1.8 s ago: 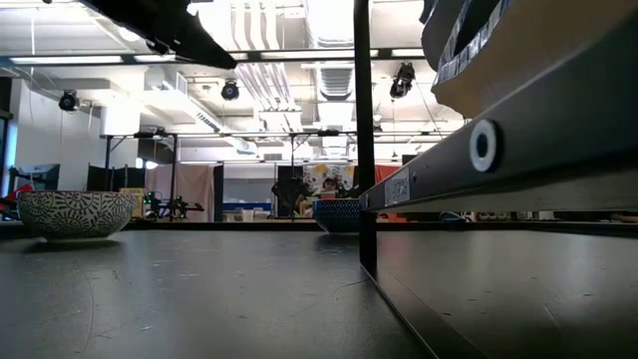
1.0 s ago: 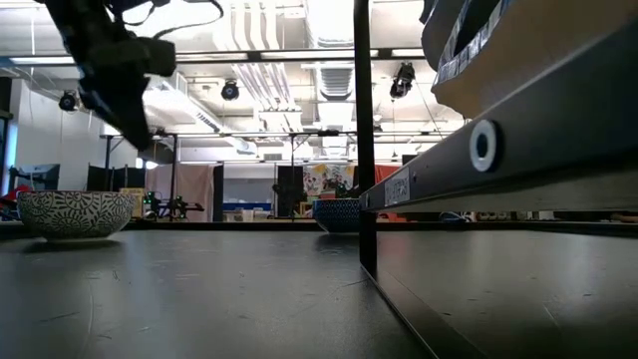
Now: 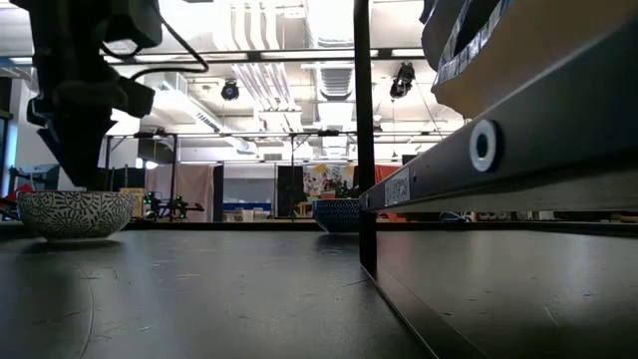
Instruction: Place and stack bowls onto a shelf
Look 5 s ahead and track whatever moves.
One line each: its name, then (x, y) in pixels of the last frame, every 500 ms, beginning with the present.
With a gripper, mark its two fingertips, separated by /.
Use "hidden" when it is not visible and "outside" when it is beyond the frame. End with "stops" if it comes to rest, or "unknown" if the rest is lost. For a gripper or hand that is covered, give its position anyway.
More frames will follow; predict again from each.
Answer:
black and white patterned bowl: (77, 215) (89, 214) (102, 213) (200, 125) (262, 57) (272, 36) (286, 34) (299, 24) (312, 13) (325, 1) (350, 35)
left gripper: (88, 191)/(104, 186) (102, 208)/(110, 201) (116, 224)/(117, 215) (187, 132)/(193, 119) (224, 60)/(235, 46) (221, 37)/(234, 23) (234, 35)/(246, 21) (247, 27)/(259, 15) (258, 18)/(270, 8) (269, 8)/(281, 0) (295, 23)/(307, 13)
right gripper: outside outside outside outside outside (358, 15)/(371, 23) (338, 6)/(361, 19) (332, 3)/(353, 11) outside outside (379, 15)/(392, 23)

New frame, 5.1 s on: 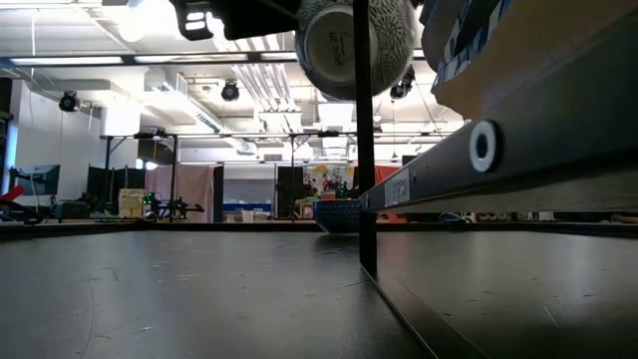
black and white patterned bowl: (356, 42) (367, 53) (426, 71) (473, 85) hidden hidden hidden hidden hidden hidden hidden
left gripper: (302, 27)/(313, 16) (310, 38)/(321, 22) (308, 47)/(328, 36) (309, 60)/(333, 53) (319, 83)/(328, 76) (319, 84)/(327, 76) (319, 85)/(328, 76) (319, 85)/(328, 76) (319, 85)/(328, 76) (320, 84)/(327, 76) (327, 141)/(334, 135)
right gripper: (379, 15)/(392, 23) (389, 22)/(402, 30) (425, 39)/(438, 47) (454, 53)/(468, 60) outside outside outside outside outside outside outside

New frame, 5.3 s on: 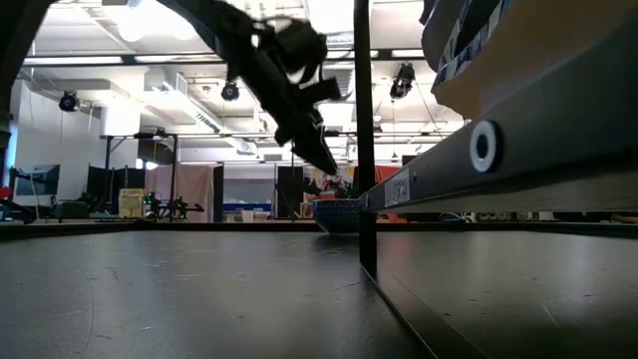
blue patterned bowl: (341, 215) (341, 215) (341, 215) (341, 215) (339, 213) (334, 205) (363, 162) (392, 119) (421, 76) (424, 68) (428, 61)
left gripper: (332, 176)/(338, 171) (325, 198)/(335, 193) (323, 206)/(335, 200) (322, 212)/(334, 206) (330, 226)/(339, 215) (336, 209)/(341, 200) (355, 160)/(360, 151) (373, 111)/(378, 101) (392, 62)/(397, 52) (394, 53)/(399, 43) (397, 43)/(402, 34)

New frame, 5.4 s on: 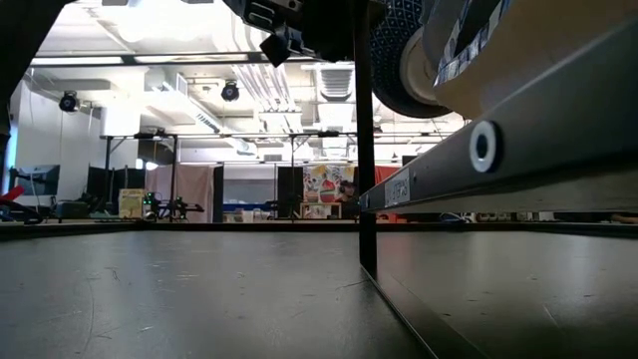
blue patterned bowl: (431, 55) (437, 57) (457, 71) (487, 83) hidden hidden hidden hidden hidden hidden hidden
left gripper: (399, 36)/(404, 27) (403, 42)/(409, 32) (411, 62)/(421, 47) (403, 81)/(422, 52) (403, 98)/(425, 86) (408, 110)/(420, 100) (412, 119)/(417, 111) (412, 120)/(417, 112) (411, 120)/(416, 112) (405, 126)/(411, 119) (359, 136)/(365, 130)

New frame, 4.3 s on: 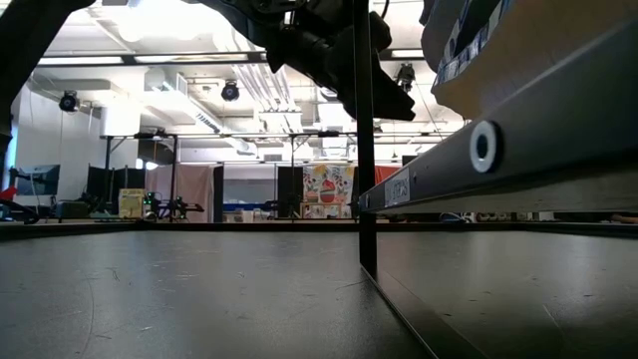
red patterned bowl: hidden hidden hidden hidden hidden hidden hidden hidden (28, 130) (175, 134) (262, 137)
left gripper: (411, 121)/(416, 114) (397, 135)/(403, 128) (302, 137)/(308, 133) (136, 137)/(143, 132) outside outside outside outside (40, 135)/(30, 120) (174, 138)/(173, 124) (256, 141)/(259, 129)

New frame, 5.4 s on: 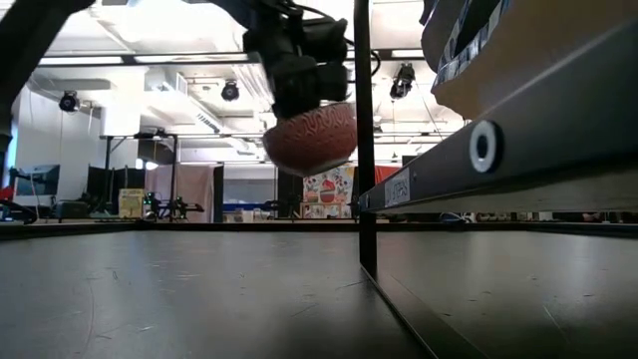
red patterned bowl: (312, 139) (323, 138) (324, 122) (319, 115) (313, 115) (310, 110) (311, 108) (320, 106) (327, 94) (335, 82) (343, 70)
left gripper: (305, 143)/(309, 133) (319, 142)/(322, 132) (321, 125)/(323, 114) (315, 115)/(317, 104) (309, 113)/(311, 103) (307, 108)/(309, 97) (309, 105)/(311, 94) (316, 104)/(318, 93) (323, 91)/(325, 80) (329, 78)/(331, 67) (336, 66)/(338, 55)
right gripper: outside (378, 57)/(388, 55) (365, 71)/(378, 68) (352, 78)/(368, 75) (352, 70)/(367, 68) (358, 56)/(373, 55) (366, 44)/(382, 47) (375, 36)/(393, 44) outside outside outside

